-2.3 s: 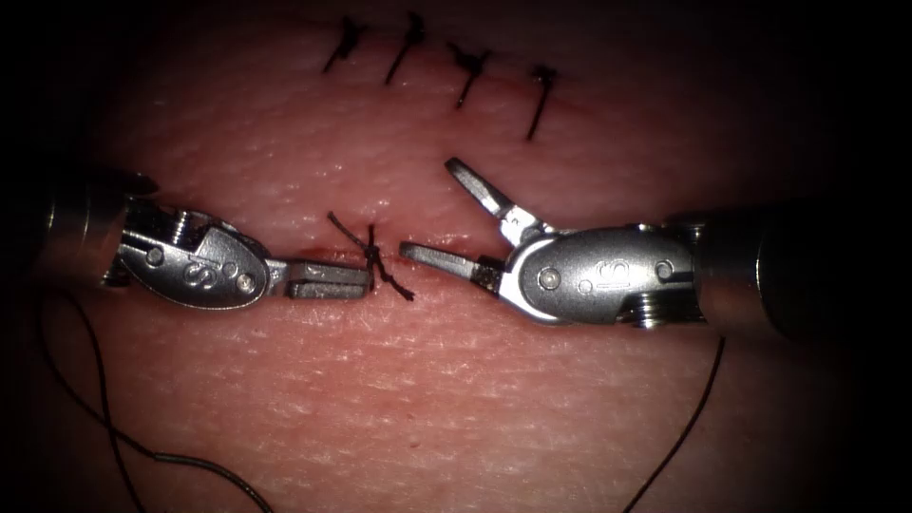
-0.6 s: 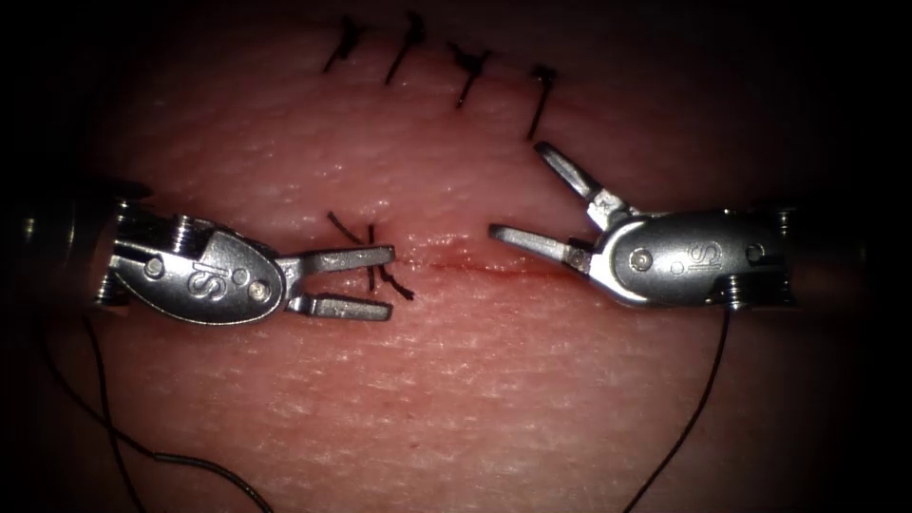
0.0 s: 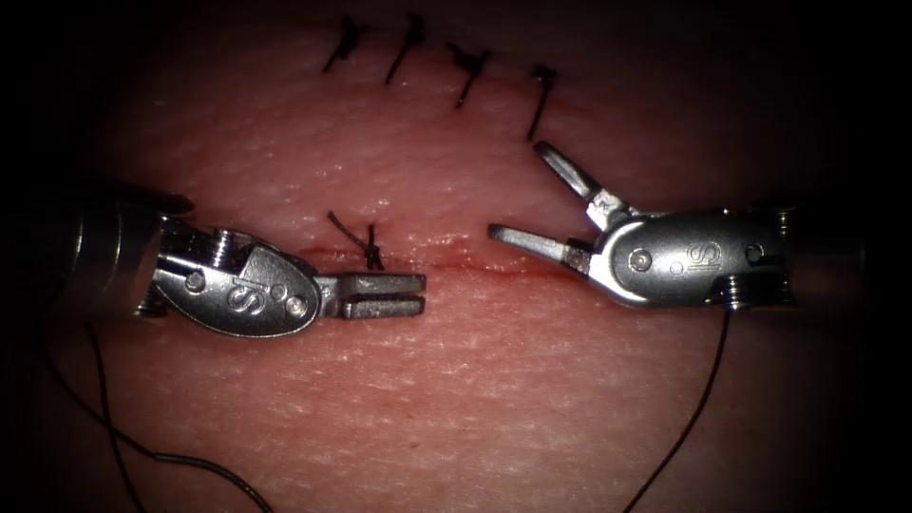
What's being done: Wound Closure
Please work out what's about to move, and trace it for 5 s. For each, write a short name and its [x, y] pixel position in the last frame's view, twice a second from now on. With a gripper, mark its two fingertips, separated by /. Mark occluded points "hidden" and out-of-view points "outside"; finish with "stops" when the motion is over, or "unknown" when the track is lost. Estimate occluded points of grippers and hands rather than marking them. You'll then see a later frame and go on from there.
short black suture piece: hidden hidden [399, 295] [399, 295] hidden hidden hidden [362, 291] [357, 294] [356, 301] [358, 305]
left gripper: [425, 282]/[423, 306] [427, 275]/[424, 327] [429, 269]/[425, 342] [428, 274]/[423, 330] [410, 292]/[406, 309] [390, 291]/[385, 308] [388, 292]/[383, 309] [393, 298]/[386, 315] [393, 309]/[385, 327] [394, 316]/[386, 333] [399, 319]/[389, 335]
right gripper: [537, 144]/[489, 231] [536, 145]/[487, 232] [534, 145]/[485, 232] [531, 145]/[483, 232] [477, 166]/[437, 255] [383, 205]/[362, 296] [348, 219]/[339, 302] [314, 228]/[314, 294] [298, 225]/[299, 293] [286, 231]/[287, 296] [278, 239]/[279, 291]

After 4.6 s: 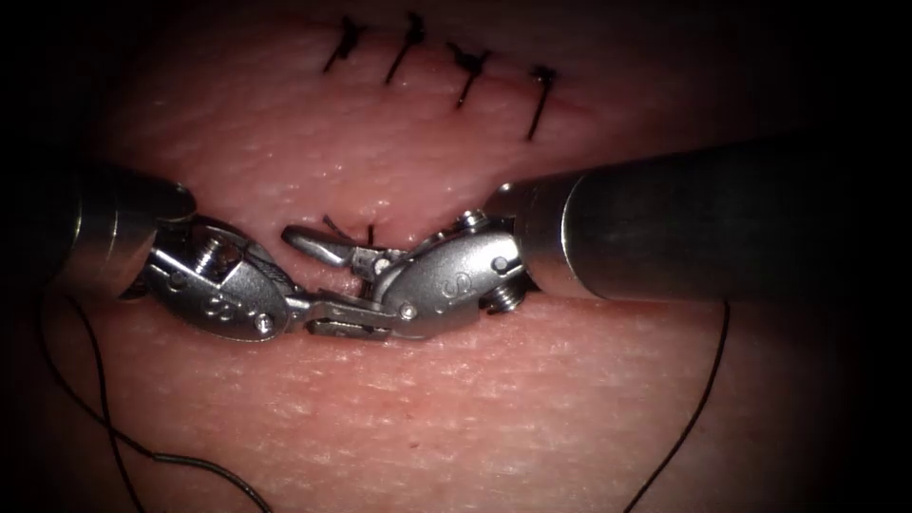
short black suture piece: [356, 302] [358, 306] [359, 308] [358, 308] [353, 307] [333, 271] [330, 218] [345, 173] [359, 149] [357, 146] [352, 145]
left gripper: [395, 316]/[386, 333] [400, 319]/[390, 336] [401, 321]/[393, 337] [398, 321]/[391, 338] [392, 321]/[384, 338] [364, 291]/[358, 307] [363, 237]/[358, 255] [382, 182]/[378, 200] [396, 151]/[395, 169] [368, 148]/[372, 187] [305, 140]/[315, 227]
right gripper: [284, 232]/[285, 296] [276, 240]/[278, 289] [263, 249]/[264, 276] [264, 250]/[263, 267] [272, 249]/[271, 265] [329, 260]/[327, 274] [369, 277]/[367, 293] [395, 291]/[394, 307] [411, 299]/[410, 315] stops

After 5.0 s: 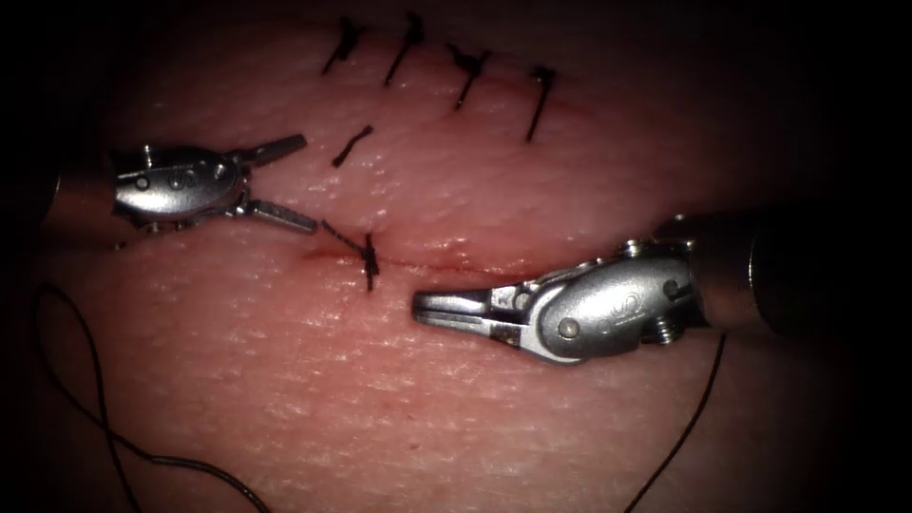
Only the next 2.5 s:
left gripper: [305, 140]/[315, 227] [281, 159]/[286, 229] [257, 178]/[258, 231] [239, 204]/[238, 254] [244, 244]/[229, 336] [244, 278]/[212, 390]
right gripper: [415, 298]/[413, 315] [436, 273]/[434, 315] [457, 249]/[454, 315] [480, 222]/[475, 313] [497, 218]/[490, 315] [499, 218]/[492, 318]

